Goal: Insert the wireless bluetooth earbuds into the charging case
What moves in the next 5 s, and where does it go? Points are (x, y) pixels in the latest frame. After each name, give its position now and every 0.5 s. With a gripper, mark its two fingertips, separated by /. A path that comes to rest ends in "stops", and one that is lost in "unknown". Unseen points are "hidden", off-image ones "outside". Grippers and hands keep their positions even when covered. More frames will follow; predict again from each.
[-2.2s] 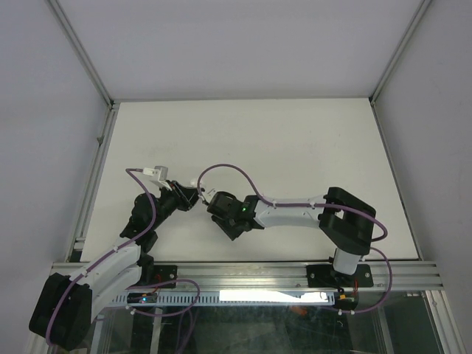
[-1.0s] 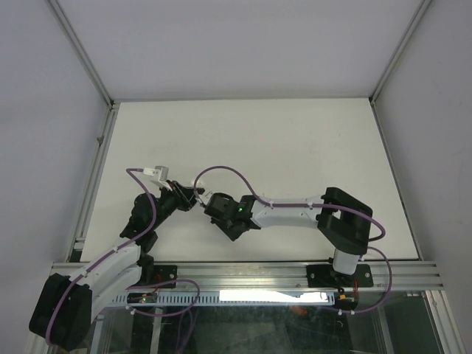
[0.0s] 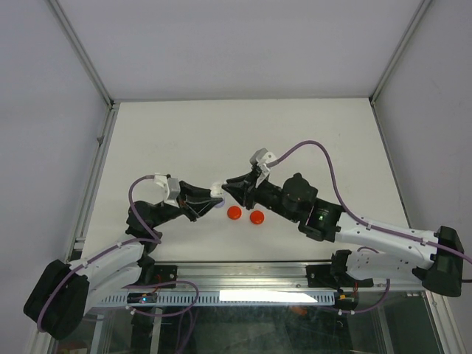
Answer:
white charging case: (217, 190) (218, 190) (218, 188) (217, 186) (217, 183) (217, 181) (218, 179) (217, 177) stops
white earbud: (223, 184) (221, 185) (220, 185) (218, 186) (219, 184) (220, 183) (220, 181) (220, 179) stops
robot's left gripper: (221, 193)/(222, 197) (223, 192)/(225, 197) (223, 189)/(224, 194) (223, 189)/(225, 194) (221, 185)/(223, 190) (220, 183)/(223, 187) (221, 181)/(224, 185) (220, 179)/(223, 183) stops

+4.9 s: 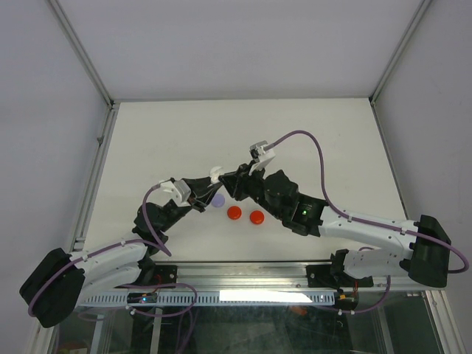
white charging case: (216, 174) (215, 173) (216, 174) (222, 177) (225, 178) (226, 179) (228, 182) (229, 188) (230, 193) (231, 194) (224, 204)
robot's left gripper: (219, 176)/(222, 180) (217, 174)/(221, 178) (219, 176)/(222, 180) (224, 180)/(227, 184) (227, 181)/(230, 185) (229, 180)/(232, 184) (229, 183)/(232, 187) (232, 192)/(234, 197) (233, 194)/(235, 199) (233, 194)/(235, 198) (223, 206)/(226, 206)
robot's right gripper: (220, 176)/(223, 175) (220, 181)/(228, 177) (227, 179)/(236, 169) (223, 190)/(230, 180) (223, 192)/(228, 182) (220, 194)/(226, 184) (220, 189)/(226, 178) (226, 192)/(231, 178) (227, 196)/(230, 183) (233, 203)/(235, 189) (250, 189)/(262, 177)

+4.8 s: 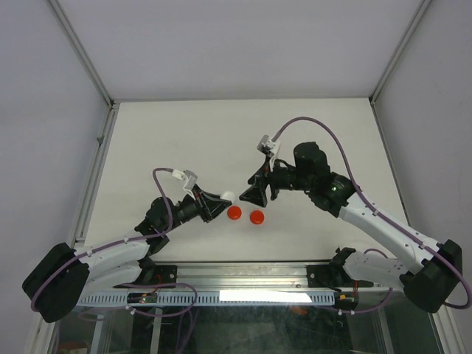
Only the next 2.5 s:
white charging case: (228, 197) (219, 212) hidden (215, 216) stops
robot's left gripper: (228, 199)/(231, 201) (219, 216)/(222, 215) (219, 218)/(227, 215) (199, 211)/(218, 205) (163, 179)/(186, 175) (154, 174)/(181, 174)
robot's right gripper: (240, 196)/(247, 182) (258, 183)/(273, 173) (265, 179)/(283, 169) (282, 174)/(307, 167) (319, 168)/(350, 169) (328, 170)/(358, 171)

